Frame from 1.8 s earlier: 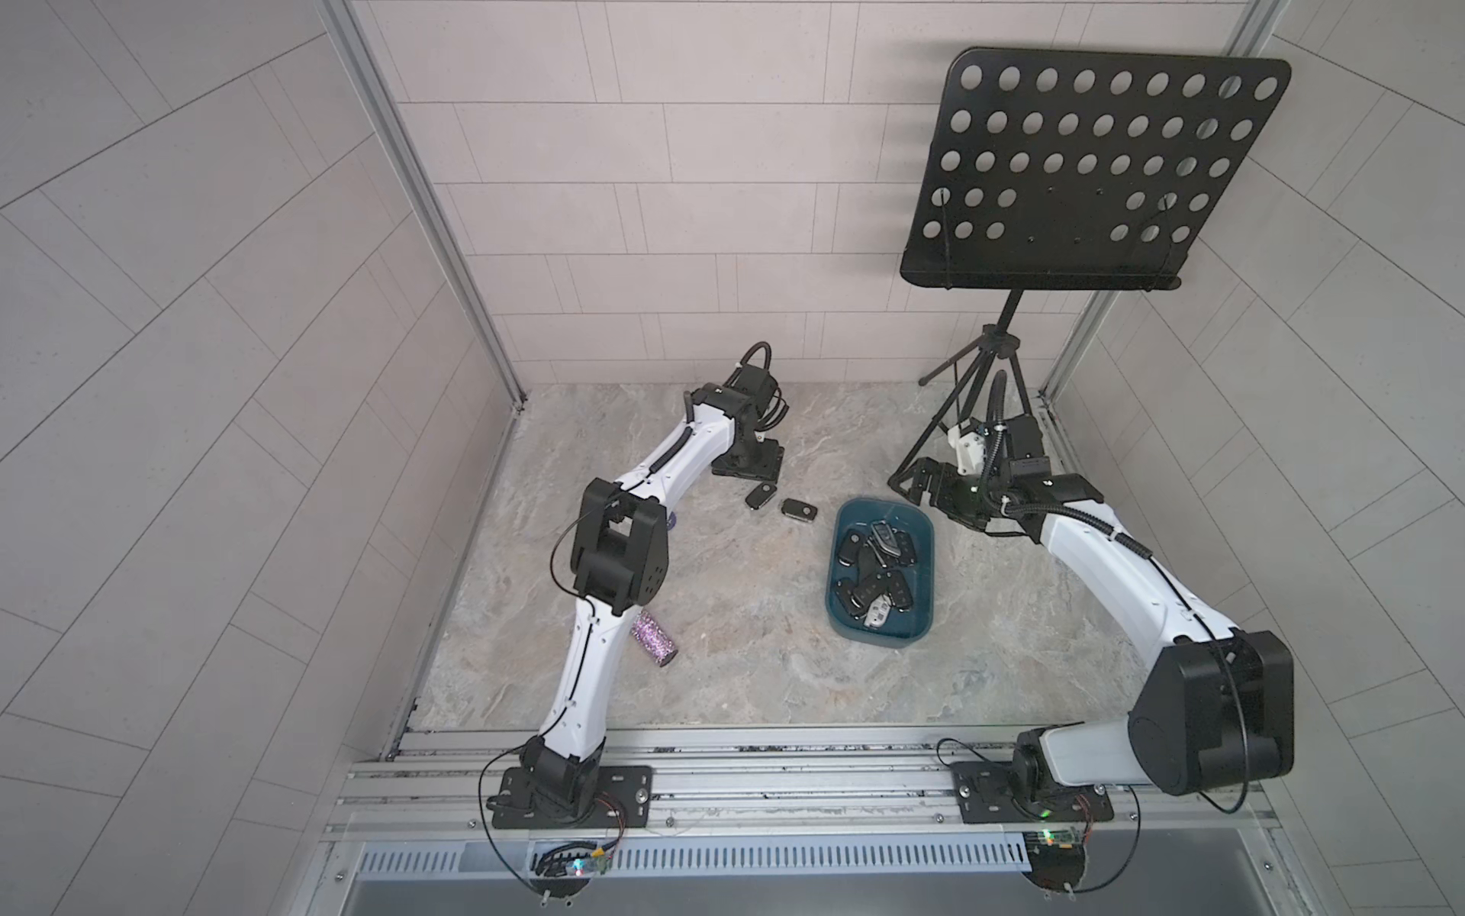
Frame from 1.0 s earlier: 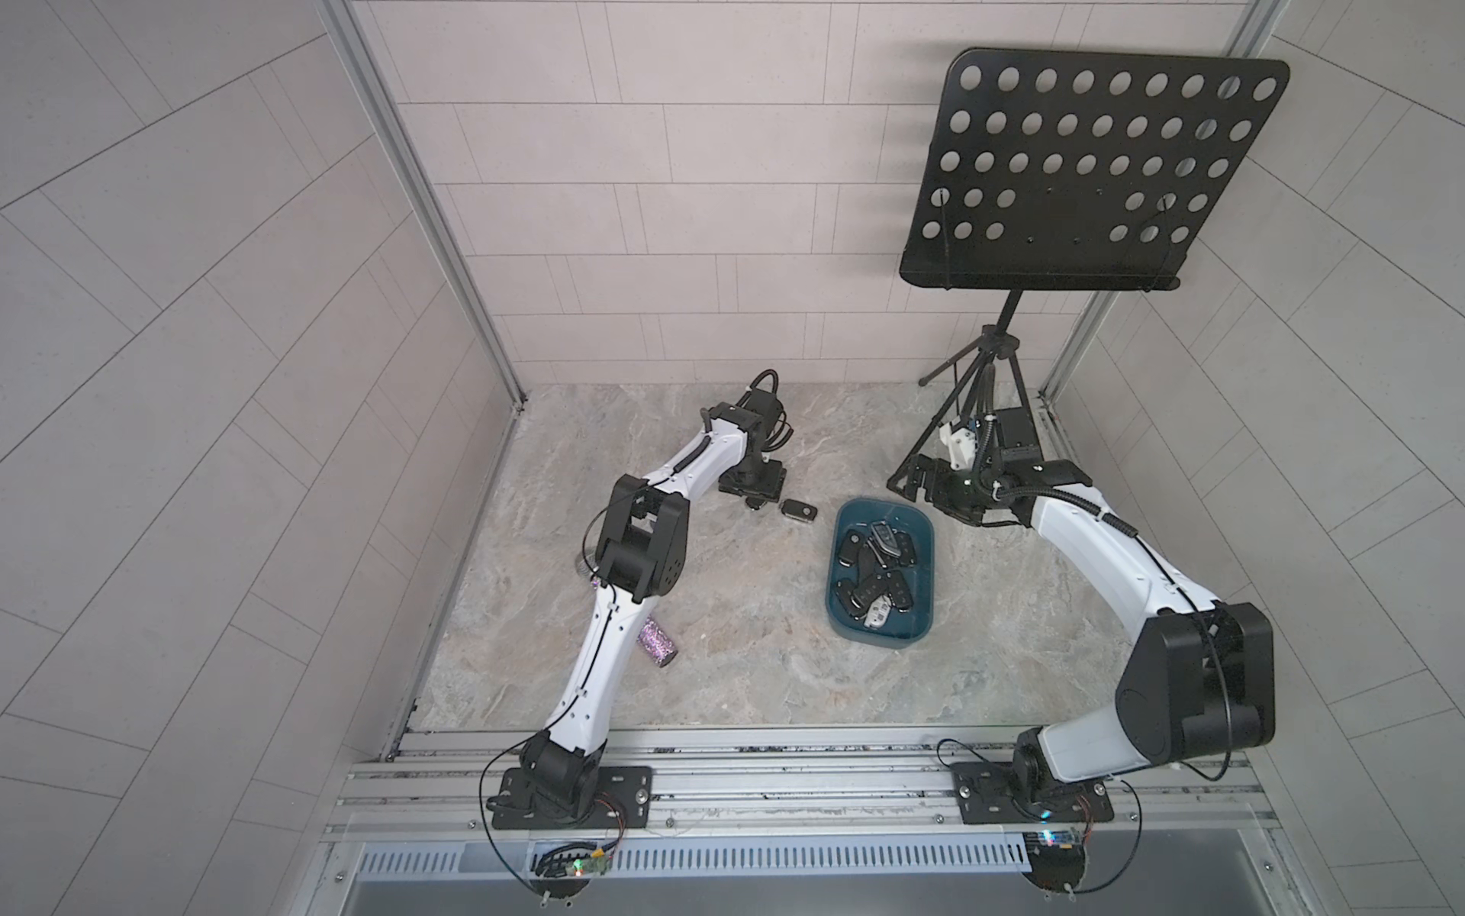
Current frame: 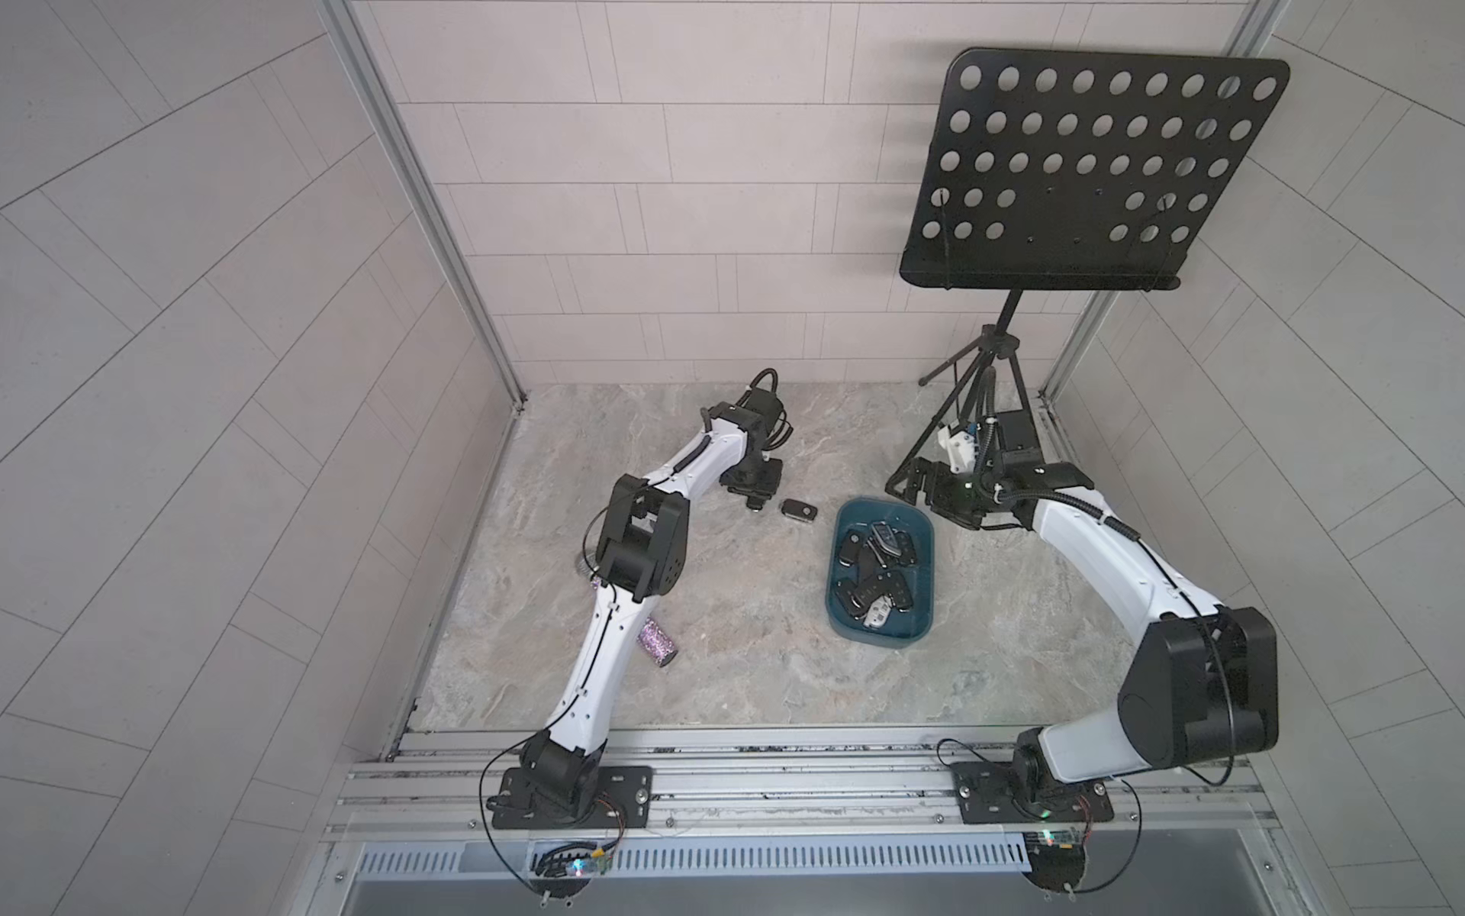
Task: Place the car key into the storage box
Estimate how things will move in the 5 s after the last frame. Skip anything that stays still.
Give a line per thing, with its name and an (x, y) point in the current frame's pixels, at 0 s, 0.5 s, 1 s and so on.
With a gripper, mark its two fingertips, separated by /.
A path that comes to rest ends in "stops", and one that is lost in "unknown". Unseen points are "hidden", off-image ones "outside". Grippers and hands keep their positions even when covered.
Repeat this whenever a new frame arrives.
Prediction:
black car key: (758, 497) (758, 490) (804, 524) (854, 548) (866, 569) stops
left gripper: (751, 495)/(767, 499) (751, 488)/(767, 492) (797, 522)/(813, 527) (847, 543)/(863, 550) (858, 564)/(875, 572) (858, 570)/(879, 579) (856, 553)/(885, 562) (801, 518)/(820, 512) (753, 502)/(770, 490) (694, 502)/(714, 488) (671, 507)/(691, 493)
right gripper: (900, 490)/(911, 469) (893, 515)/(902, 497) (905, 541)/(914, 523) (908, 555)/(917, 537) (913, 559)/(920, 540) (913, 559)/(920, 540) (911, 557)/(918, 538) (892, 550)/(897, 530) (848, 526)/(847, 503) (805, 512)/(803, 491) (790, 513)/(780, 495)

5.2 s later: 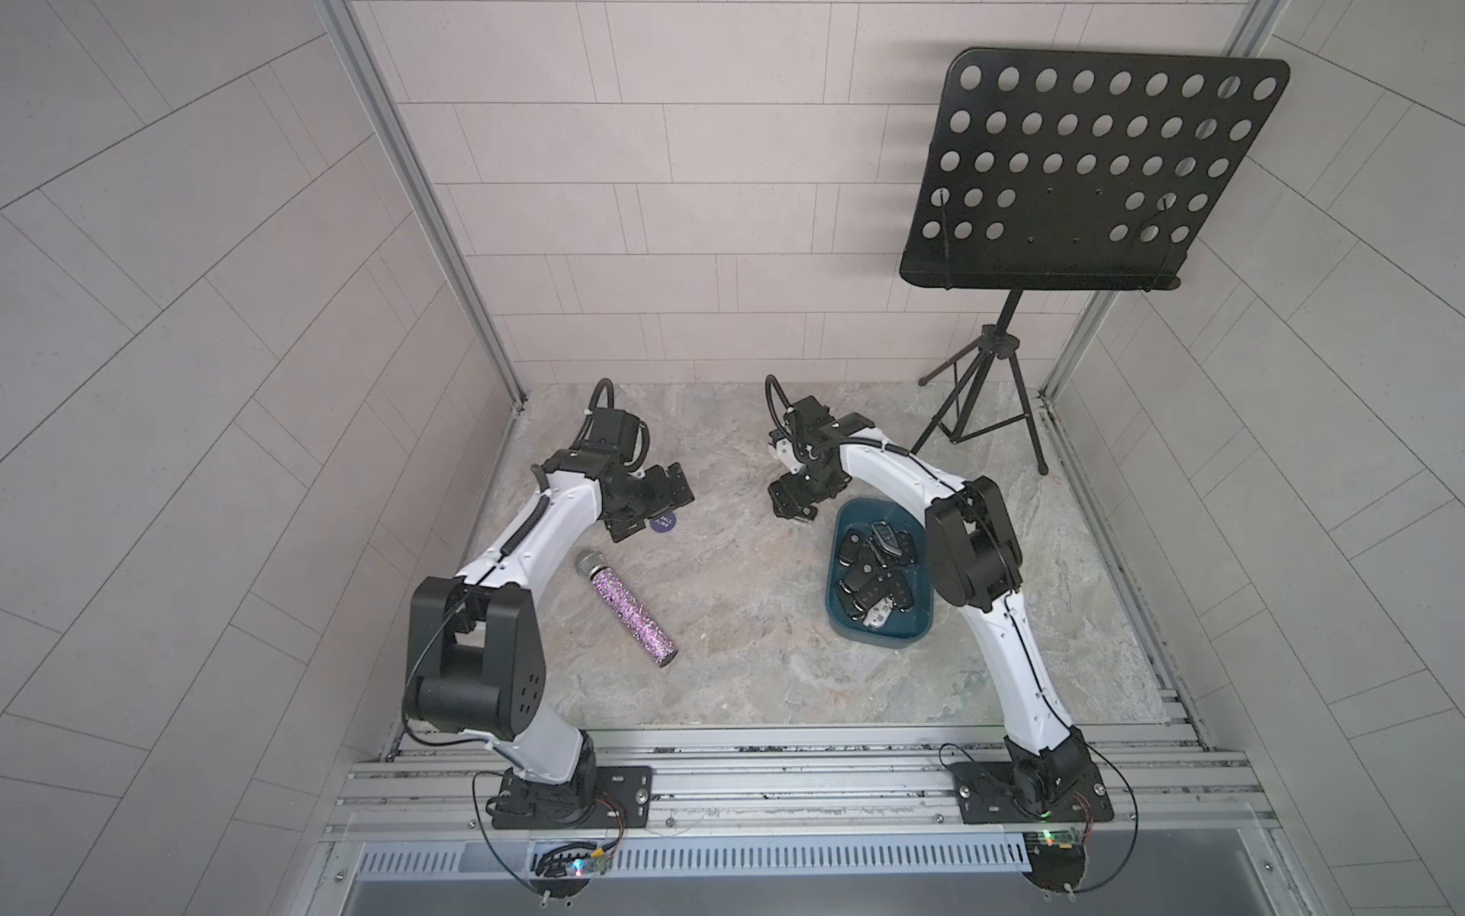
black and silver car key: (799, 508) (799, 510) (799, 511) (799, 509) (814, 496) (875, 522) (899, 561) (891, 579) (878, 587) stops
left gripper: (671, 511)/(691, 497) (671, 505)/(691, 491) (671, 504)/(691, 490) (672, 507)/(693, 493) (686, 503)/(706, 489) (732, 510)/(754, 499) (766, 515)/(789, 507) (764, 516)/(787, 509) (751, 512)/(774, 505) (688, 498)/(708, 490) (608, 534)/(624, 527)
right gripper: (792, 518)/(776, 502) (796, 520)/(782, 504) (800, 522)/(787, 506) (801, 518)/(790, 502) (816, 506)/(805, 489) (877, 531)/(866, 515) (902, 569)/(889, 554) (896, 586)/(881, 572) (894, 578)/(882, 560) (946, 519)/(948, 492) (984, 564)/(984, 536)

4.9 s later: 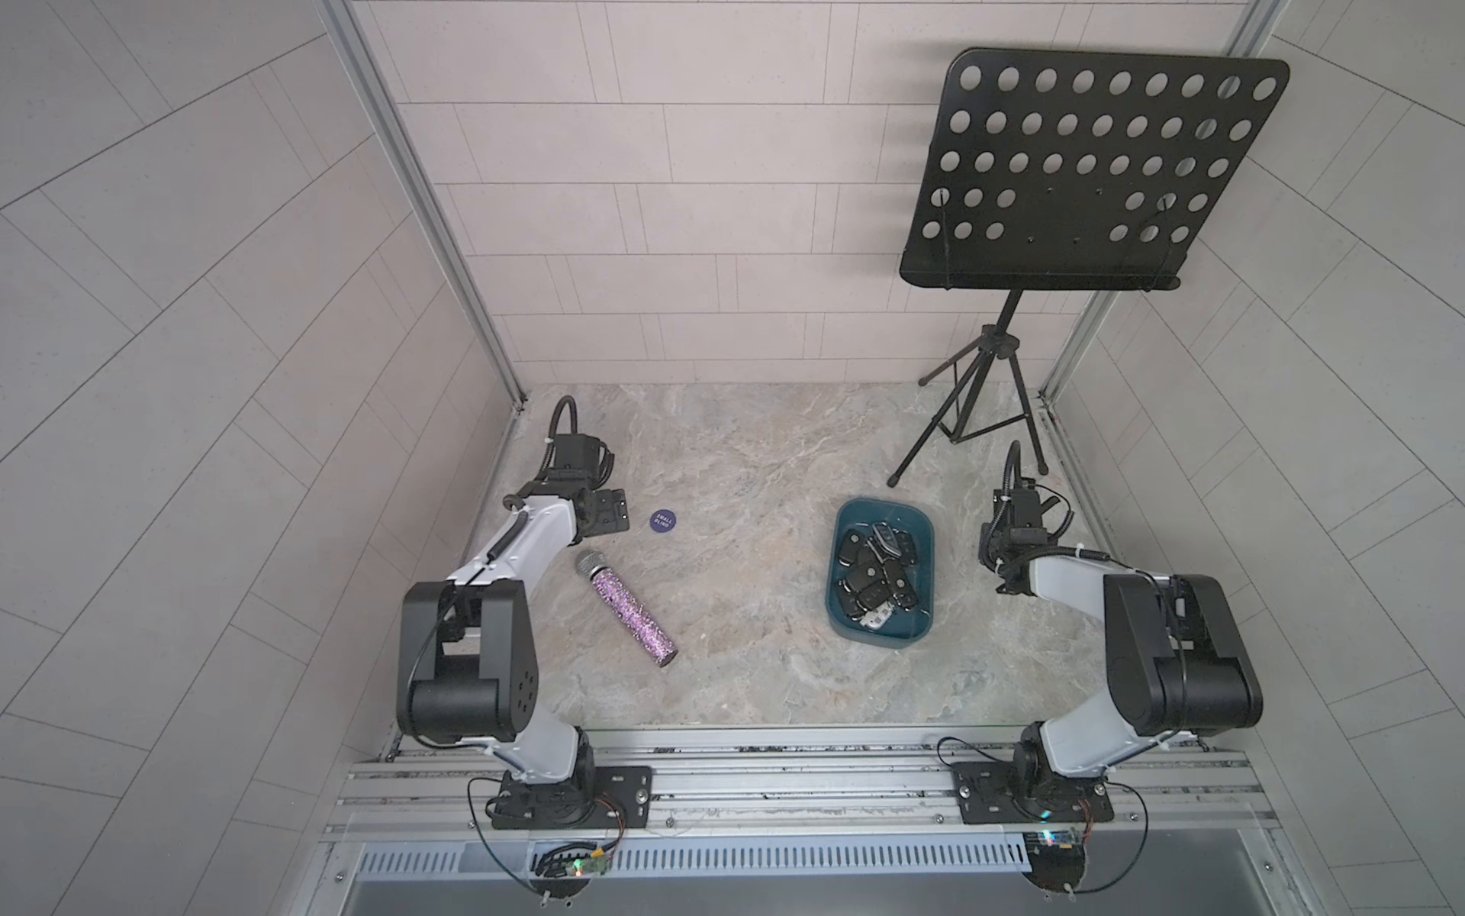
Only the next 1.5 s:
left gripper: (611, 531)/(627, 524) (602, 545)/(619, 537) (610, 561)/(629, 551) (623, 570)/(641, 561)
right gripper: (984, 563)/(984, 536) (978, 561)/(981, 532) (966, 555)/(971, 528) (955, 556)/(959, 529)

